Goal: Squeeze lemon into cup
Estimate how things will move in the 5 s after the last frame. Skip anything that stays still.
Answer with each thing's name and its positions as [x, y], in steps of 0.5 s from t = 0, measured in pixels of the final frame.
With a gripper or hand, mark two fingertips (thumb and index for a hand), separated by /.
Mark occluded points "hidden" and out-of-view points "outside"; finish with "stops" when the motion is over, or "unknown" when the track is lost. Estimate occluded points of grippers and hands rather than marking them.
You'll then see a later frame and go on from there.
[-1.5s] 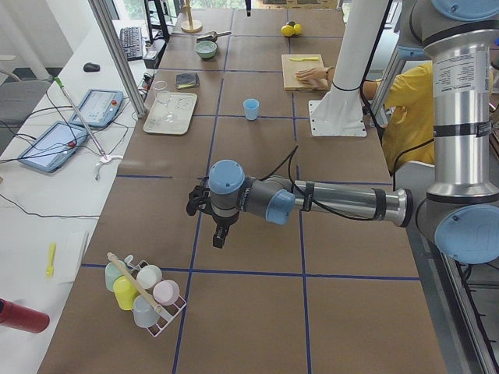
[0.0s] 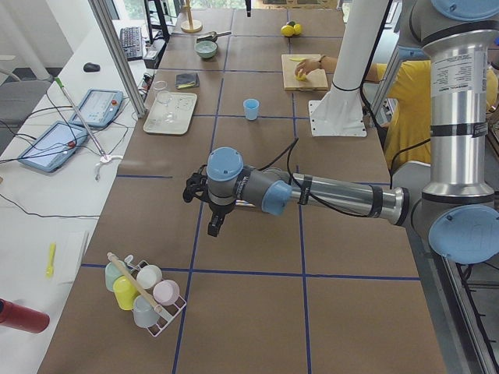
robot's left gripper: [216, 232]/[226, 209] [215, 231]/[225, 208] [213, 229]/[224, 206] [213, 229]/[224, 206] [215, 227]/[226, 204] [214, 225]/[224, 202] [216, 221]/[226, 199] stops
robot's right gripper: [248, 17]/[247, 11] [248, 17]/[246, 11] [247, 17]/[246, 11] [247, 25]/[245, 19] [254, 51]/[253, 45] [276, 72]/[274, 65] [286, 75]/[284, 66] [293, 78]/[290, 69] [296, 79]/[293, 70] stops

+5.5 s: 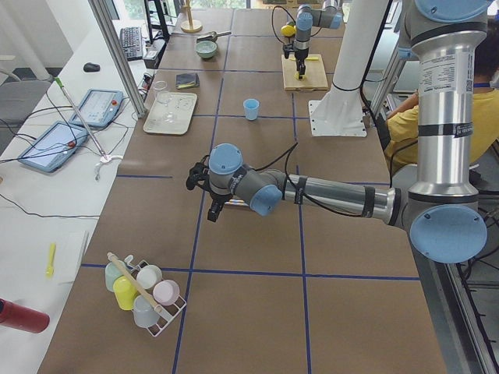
yellow lemon slice: [300, 74] [300, 73] [299, 72] [296, 70] [278, 81] [260, 92] [251, 103] hidden hidden hidden hidden
robot's left gripper: [215, 217]/[225, 196] [215, 217]/[225, 195] [215, 216]/[225, 194] [215, 216]/[225, 194] [215, 216]/[225, 195] [215, 216]/[225, 195] [215, 215]/[225, 194] [215, 215]/[225, 194] [215, 217]/[225, 195] [220, 202]/[228, 183] [230, 205]/[235, 189]
robot's right gripper: [298, 79]/[296, 73] [298, 77]/[297, 72] [296, 73]/[294, 69] [288, 74]/[287, 70] [271, 82]/[271, 78] [255, 96]/[256, 92] [248, 104]/[250, 99] [246, 107]/[248, 101] [246, 105]/[249, 98] [247, 81]/[251, 74] [248, 64]/[251, 58]

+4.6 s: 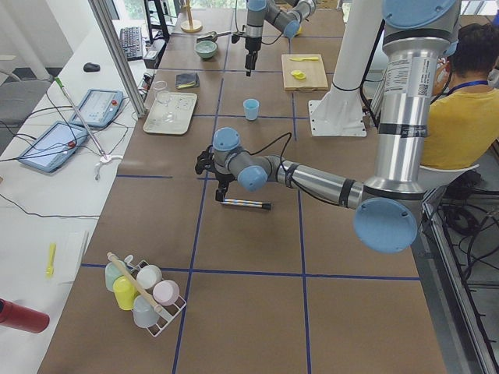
steel muddler with black tip: [246, 204] [246, 204] [246, 203] [246, 176] [247, 150] [245, 118] [239, 82] [244, 82] [244, 85] [243, 89] [243, 93]
hand on the left: [448, 71]/[448, 62] [446, 71]/[446, 61] [444, 71]/[445, 60] [446, 74]/[447, 62] [447, 77]/[448, 65] [450, 78]/[451, 65] [453, 75]/[452, 61] [452, 74]/[450, 61] [448, 73]/[445, 62] [443, 72]/[440, 63] [431, 74]/[431, 66]
robot's left gripper: [222, 200]/[229, 182] [230, 208]/[235, 191] [231, 212]/[236, 198] [234, 202]/[236, 197] [237, 162]/[239, 157] [235, 110]/[239, 106] [227, 73]/[232, 69] [235, 74]/[239, 70] [236, 78]/[239, 74] [235, 84]/[238, 81] [235, 89]/[238, 86]
robot's right gripper: [247, 75]/[251, 69] [248, 64]/[251, 58] [249, 64]/[251, 58] [249, 64]/[252, 58] [249, 63]/[251, 58] [249, 63]/[251, 57] [247, 61]/[250, 55] [244, 56]/[247, 50] stops

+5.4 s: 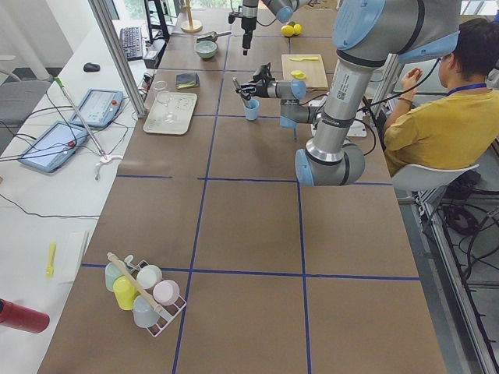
steel muddler with black tip: [244, 96] [245, 96] [243, 92] [238, 77] [234, 76] [230, 93] [226, 111] [227, 138] [231, 170] [234, 192] [233, 200]
hand on the left: [418, 76]/[421, 70] [420, 77]/[424, 71] [417, 82]/[419, 77] [402, 95]/[401, 91] [394, 104]/[390, 100] outside outside outside outside outside outside
robot's left gripper: [236, 91]/[239, 88] [237, 93]/[240, 89] [238, 92]/[240, 88] [237, 78]/[240, 75] [220, 62]/[224, 58] [208, 91]/[211, 87] [214, 122]/[216, 118] [220, 160]/[222, 156] [222, 183]/[223, 178] [222, 202]/[223, 196] [220, 214]/[221, 208]

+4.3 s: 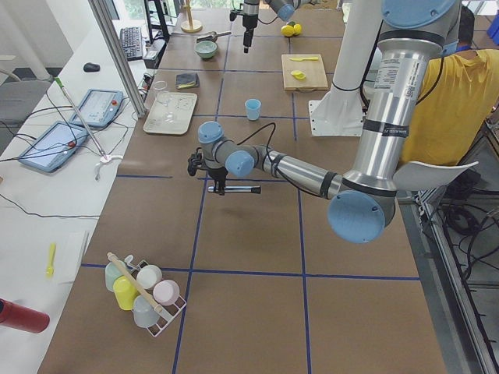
steel muddler with black tip: [234, 189] [233, 197] [233, 205] [233, 210] [234, 210] [235, 211] [235, 212] [235, 212] [235, 212] [235, 212] hidden
robot's left gripper: [222, 193]/[223, 188] [221, 211]/[222, 205] [220, 215]/[221, 210] [221, 216]/[221, 210] [223, 216]/[224, 210] [223, 216]/[224, 211] [224, 216]/[225, 210] [221, 210]/[225, 196] [214, 206]/[221, 187] [198, 227]/[208, 205] [194, 237]/[203, 212]
robot's right gripper: [245, 54]/[247, 48] [245, 52]/[248, 46] [246, 52]/[248, 46] [246, 53]/[248, 47] [246, 53]/[248, 47] [246, 53]/[248, 47] [246, 53]/[248, 47] [246, 52]/[249, 46] [244, 45]/[245, 37] [240, 29]/[239, 21] [244, 16]/[242, 10]

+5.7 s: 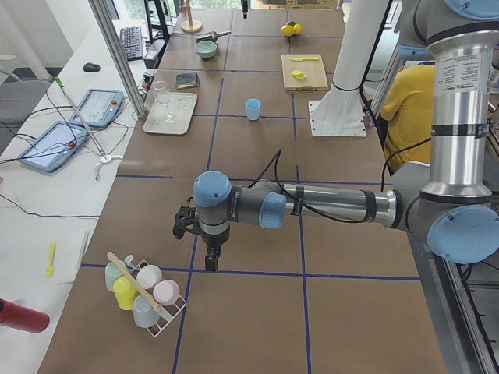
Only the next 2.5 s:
robot's left gripper: [212, 266]/[219, 240] [221, 269]/[226, 242] [225, 267]/[229, 239] [229, 270]/[232, 243] [229, 274]/[232, 246] [230, 276]/[234, 247]

